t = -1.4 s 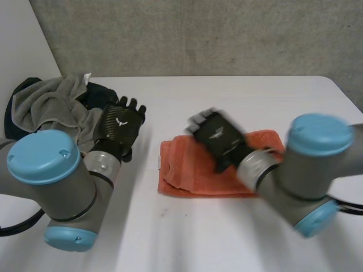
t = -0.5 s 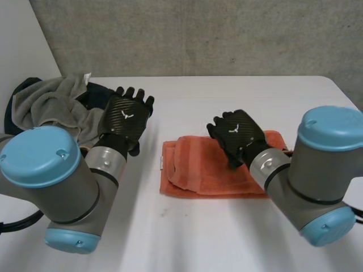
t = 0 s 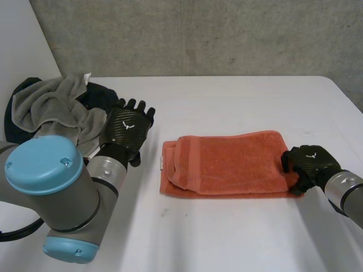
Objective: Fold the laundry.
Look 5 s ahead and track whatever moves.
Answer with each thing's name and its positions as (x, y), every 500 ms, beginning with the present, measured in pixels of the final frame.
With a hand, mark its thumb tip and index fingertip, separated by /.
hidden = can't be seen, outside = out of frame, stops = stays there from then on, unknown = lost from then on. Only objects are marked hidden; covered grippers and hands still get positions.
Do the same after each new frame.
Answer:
orange towel: (229, 166) (217, 167) (206, 168) (195, 171) (196, 169) (196, 169) (190, 167) (217, 147) (280, 120) (329, 119) (339, 119)
left robot hand: (135, 164)/(151, 110) (149, 174)/(163, 122) (164, 185)/(174, 133) (171, 199)/(179, 150) (173, 156)/(200, 103) (173, 163)/(205, 109) (173, 167)/(205, 114) (173, 168)/(205, 114) (174, 167)/(205, 113) (176, 169)/(206, 117) (157, 156)/(188, 104)
right robot hand: (293, 191)/(285, 168) (271, 187)/(260, 157) (248, 184)/(236, 146) (226, 186)/(215, 144) (244, 172)/(239, 125) (225, 204)/(221, 165) (218, 188)/(214, 157) (243, 152)/(240, 129) (286, 112)/(285, 95) outside outside

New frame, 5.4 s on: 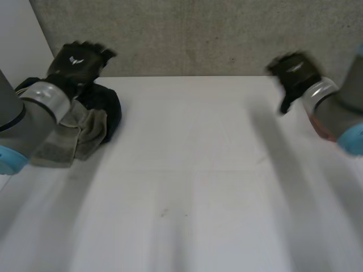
gray towel: (60, 118) (60, 118) (78, 110) (156, 147) (203, 174) (203, 174) (209, 168) (221, 162) (222, 165) (215, 172) (207, 179)
left robot hand: (84, 95)/(115, 54) (78, 139)/(86, 102) (89, 112)/(99, 87) (151, 141)/(164, 99) (142, 166)/(160, 118) (103, 162)/(123, 122) (98, 162)/(118, 122) (111, 157)/(127, 117) (119, 153)/(131, 120) (118, 155)/(129, 131) (117, 157)/(127, 143)
right robot hand: (282, 111)/(268, 69) (241, 202)/(214, 158) (248, 195)/(223, 150) (268, 175)/(249, 129) (267, 192)/(248, 144) (238, 220)/(221, 178) (231, 177)/(220, 152) (239, 129)/(231, 113) (252, 131)/(243, 113) (268, 152)/(259, 129) (284, 173)/(274, 144)

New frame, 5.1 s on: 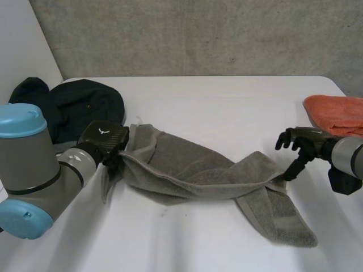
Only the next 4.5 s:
gray towel: (205, 180) (205, 180) (202, 159) (196, 164) (193, 18) (190, 151) (191, 150) (200, 176) (209, 184) (213, 167)
left robot hand: (116, 157)/(126, 145) (115, 157)/(124, 145) (90, 131)/(100, 118) (99, 123)/(107, 111) (75, 14)/(83, 6) (115, 194)/(129, 165) (92, 190)/(104, 158) (75, 223)/(95, 194) (81, 206)/(99, 184) (102, 140)/(109, 129)
right robot hand: (287, 177)/(277, 147) (274, 177)/(267, 152) (305, 130)/(293, 111) (302, 122)/(290, 109) outside (298, 183)/(280, 158) (311, 180)/(293, 152) (337, 205)/(315, 181) (338, 195)/(317, 175) (311, 149)/(298, 134)

